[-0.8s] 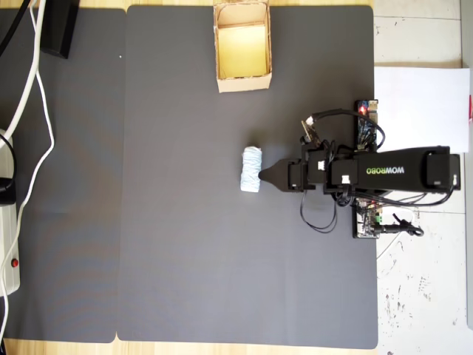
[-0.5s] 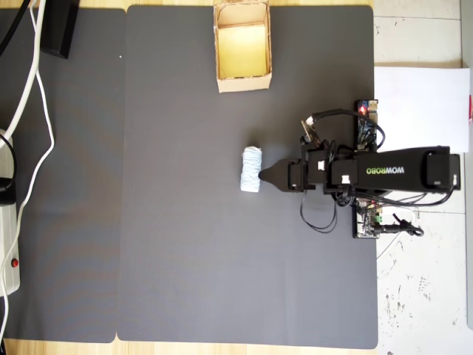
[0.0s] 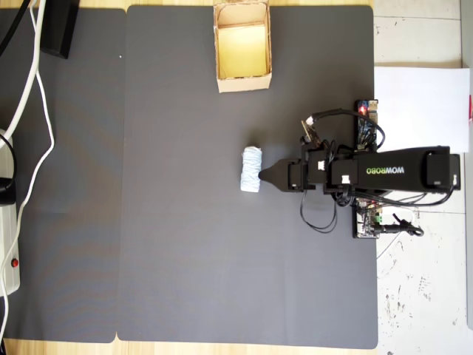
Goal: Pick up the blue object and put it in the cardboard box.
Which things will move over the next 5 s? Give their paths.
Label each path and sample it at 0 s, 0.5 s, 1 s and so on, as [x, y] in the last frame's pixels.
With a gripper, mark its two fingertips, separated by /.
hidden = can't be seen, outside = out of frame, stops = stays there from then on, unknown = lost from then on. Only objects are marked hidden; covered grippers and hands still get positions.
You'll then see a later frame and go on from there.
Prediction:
black robot gripper: [259, 175]/[262, 176] [259, 175]/[262, 176] [259, 175]/[262, 176] [259, 175]/[262, 176] [259, 175]/[262, 176] [259, 175]/[262, 176] [258, 175]/[261, 175] [256, 174]/[260, 174] [254, 173]/[260, 174] [248, 173]/[263, 174] [242, 173]/[266, 173]

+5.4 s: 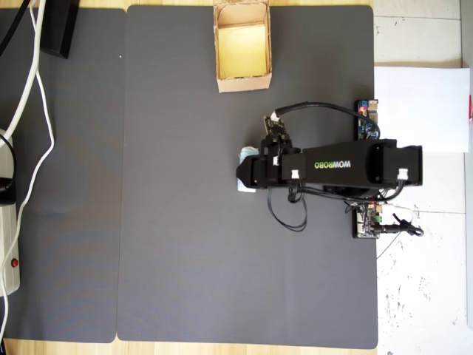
light blue twine spool: [248, 169] [243, 170] [251, 166] [244, 144] [234, 80] [242, 47] [242, 49] [237, 61] stops
black robot gripper: [237, 172]/[269, 173] [234, 173]/[252, 174] [242, 169]/[259, 170] [236, 145]/[253, 149] [226, 74]/[241, 85] [235, 36]/[247, 51] [237, 33]/[248, 55] [235, 38]/[245, 70] [231, 129]/[242, 145] [241, 148]/[250, 158] [251, 167]/[257, 171]

